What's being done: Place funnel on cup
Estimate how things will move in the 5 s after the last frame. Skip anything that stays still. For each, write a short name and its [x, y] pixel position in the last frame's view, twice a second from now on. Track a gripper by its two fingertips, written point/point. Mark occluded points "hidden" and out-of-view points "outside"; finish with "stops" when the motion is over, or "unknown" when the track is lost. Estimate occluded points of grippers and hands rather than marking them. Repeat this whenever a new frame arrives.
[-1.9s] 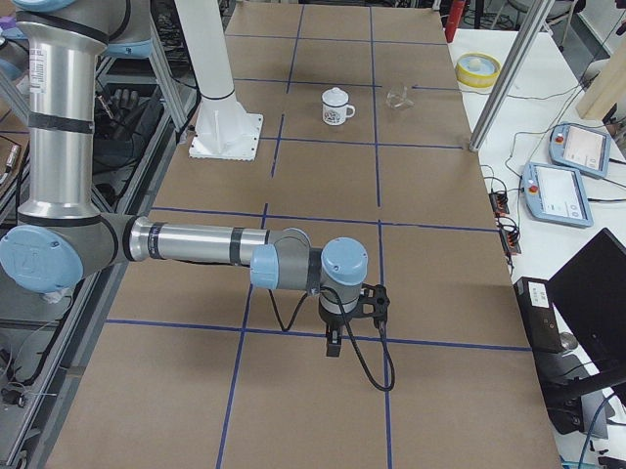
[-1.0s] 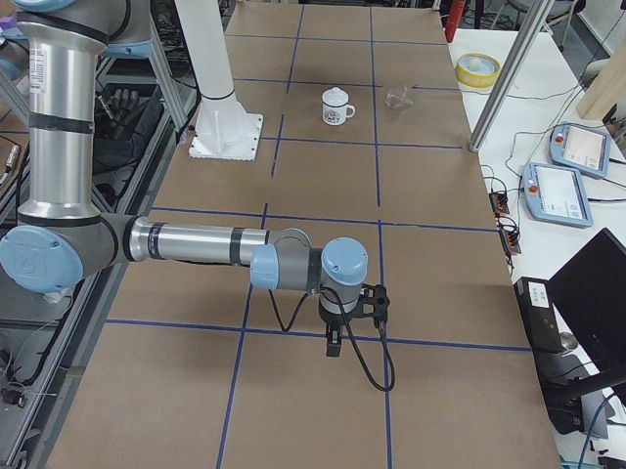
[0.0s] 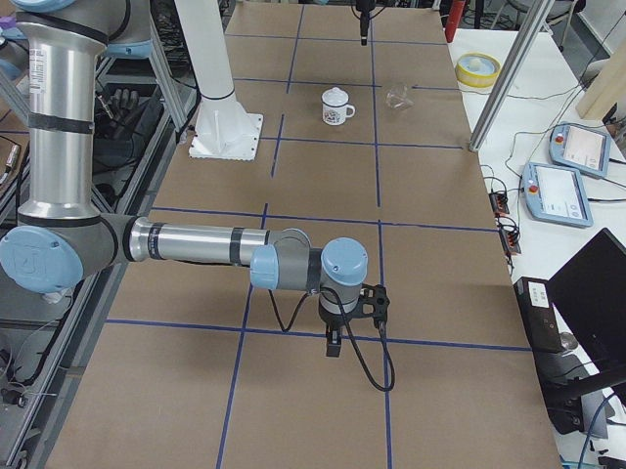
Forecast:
white cup lid: [335, 96] [335, 96] [335, 96] [335, 96] [335, 96] [336, 96] [337, 87] [339, 79] [341, 80] [342, 87] [342, 89]
robot's left gripper: [363, 39]/[362, 48] [348, 65]/[348, 75] [336, 82]/[337, 93] [334, 89]/[334, 98] [334, 91]/[334, 98] [333, 92]/[334, 97] [333, 81]/[333, 85] [335, 67]/[335, 71] [339, 79]/[339, 83] [340, 83]/[340, 88] [342, 77]/[342, 87]

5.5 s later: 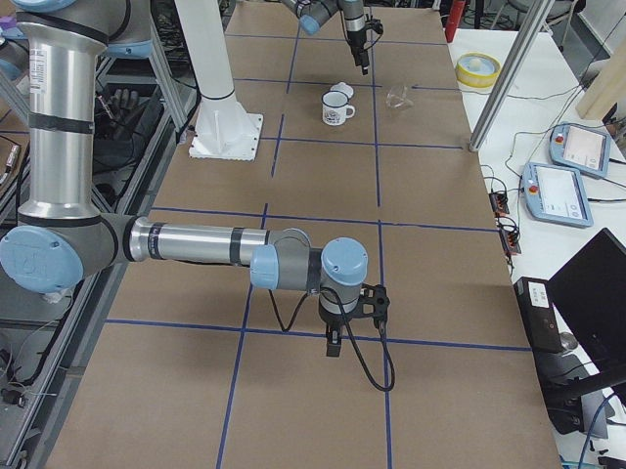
clear funnel: [398, 98] [398, 98] [397, 98] [396, 98] [394, 98] [393, 81] [386, 63] [361, 51] [337, 73] [331, 86] [332, 89]
robot's left gripper: [356, 70]/[363, 78] [371, 80]/[387, 83] [382, 93]/[399, 92] [388, 98]/[404, 96] [397, 99]/[404, 98] [405, 89]/[406, 89] [392, 63]/[393, 63] [365, 56]/[366, 56] [335, 81]/[335, 82] [332, 94]/[332, 95] [332, 95]/[332, 96]

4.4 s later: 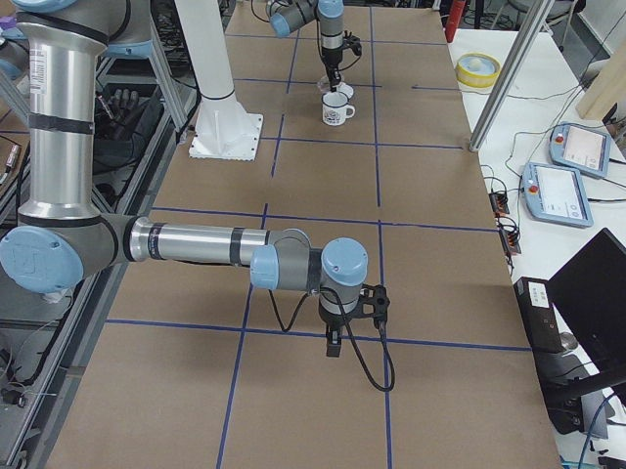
robot's left gripper: [331, 94]/[332, 95] [332, 95]/[332, 96] [331, 96]/[331, 97] [329, 93]/[331, 100] [328, 85]/[333, 98] [350, 59]/[351, 71] [375, 21]/[372, 31] outside outside outside outside

